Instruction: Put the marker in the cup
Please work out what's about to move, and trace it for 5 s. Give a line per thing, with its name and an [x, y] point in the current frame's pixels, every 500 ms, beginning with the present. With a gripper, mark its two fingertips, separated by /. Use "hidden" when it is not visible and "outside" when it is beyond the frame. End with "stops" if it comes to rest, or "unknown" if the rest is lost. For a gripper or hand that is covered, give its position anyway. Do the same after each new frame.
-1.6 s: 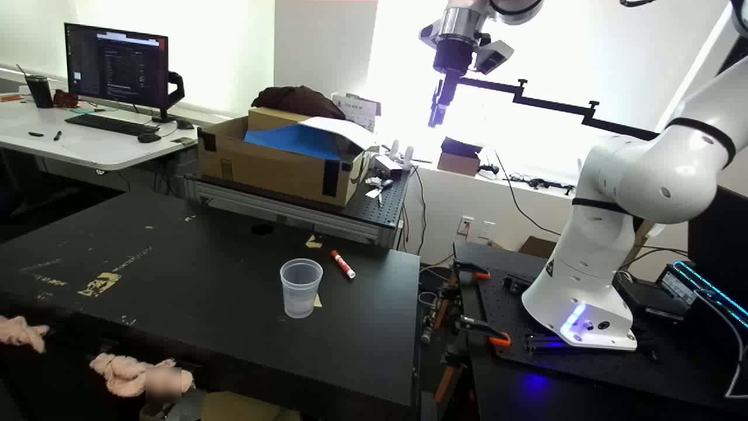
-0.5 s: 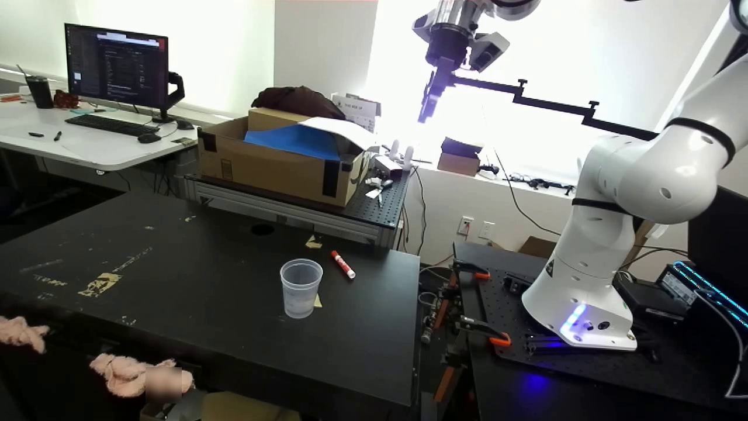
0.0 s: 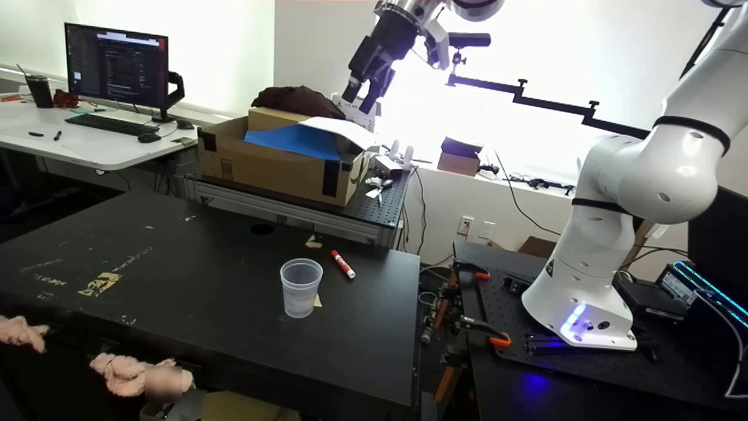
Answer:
gripper: [361, 111]/[346, 101] [350, 135]/[320, 130] [363, 153]/[331, 150] [351, 166]/[319, 164] [351, 185]/[320, 184] [355, 194]/[326, 194] [353, 200]/[324, 201] [357, 204]/[329, 207] [354, 215]/[326, 218] [350, 224]/[323, 226] [347, 229]/[321, 231]

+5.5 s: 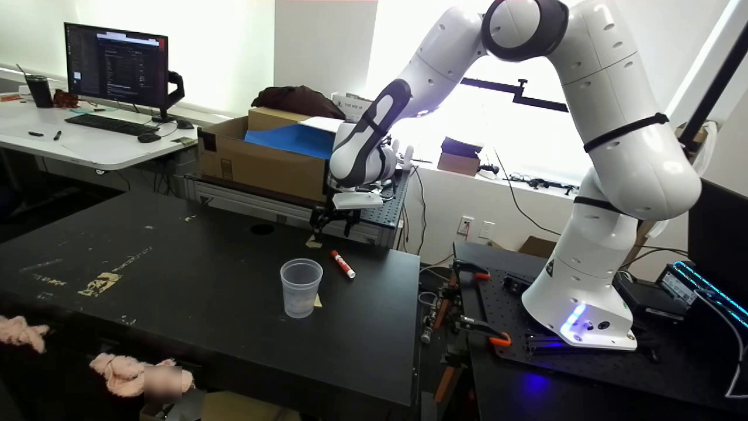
red and white marker: [342, 264] [342, 264] [342, 264] [342, 265] [341, 265] [339, 259] [336, 241] [338, 224] [334, 213] [328, 216] [323, 220]
gripper: [345, 234]/[320, 237] [346, 246]/[320, 251] [351, 255]/[326, 261] [349, 261]/[330, 266] [342, 263]/[336, 264] [339, 259]/[334, 260] [337, 238]/[332, 239] [338, 219]/[333, 220] [332, 207]/[326, 208] [325, 209]/[320, 212] [317, 217]/[313, 221]

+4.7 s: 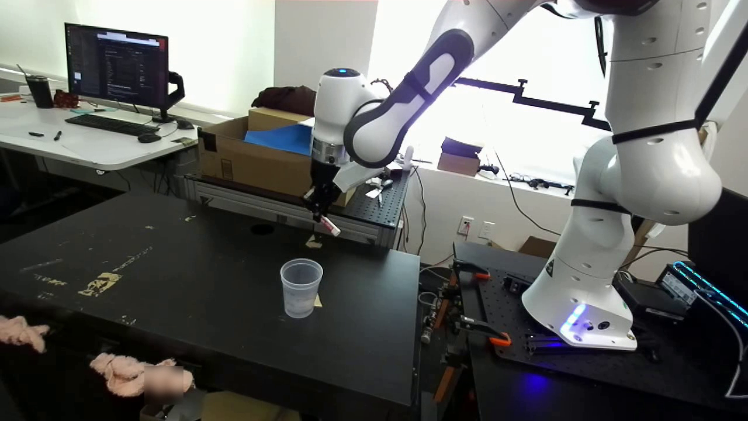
red and white marker: [326, 222] [321, 218] [330, 212] [341, 206] [348, 205] [348, 207] [347, 209] [343, 212] [337, 214] [331, 217] [329, 223]
gripper: [322, 216]/[317, 218] [315, 212]/[310, 215] [318, 198]/[314, 202] [336, 200]/[332, 205] [345, 199]/[342, 206] [344, 204]/[343, 211] [342, 207]/[343, 214] [334, 213]/[336, 220] [329, 220]/[332, 226] [323, 220]/[326, 226] [317, 229]/[321, 234]

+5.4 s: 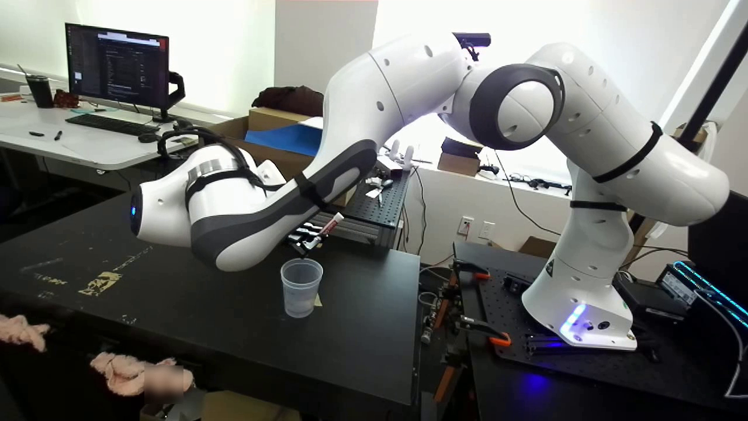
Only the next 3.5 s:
red and white marker: [327, 228] [335, 229] [311, 270] [300, 288] stops
gripper: [320, 233]/[324, 239] [328, 236]/[332, 241] [328, 233]/[337, 243] [316, 221]/[332, 244] [298, 210]/[306, 240] [297, 181]/[291, 210] [303, 177]/[286, 199] [310, 182]/[289, 197]

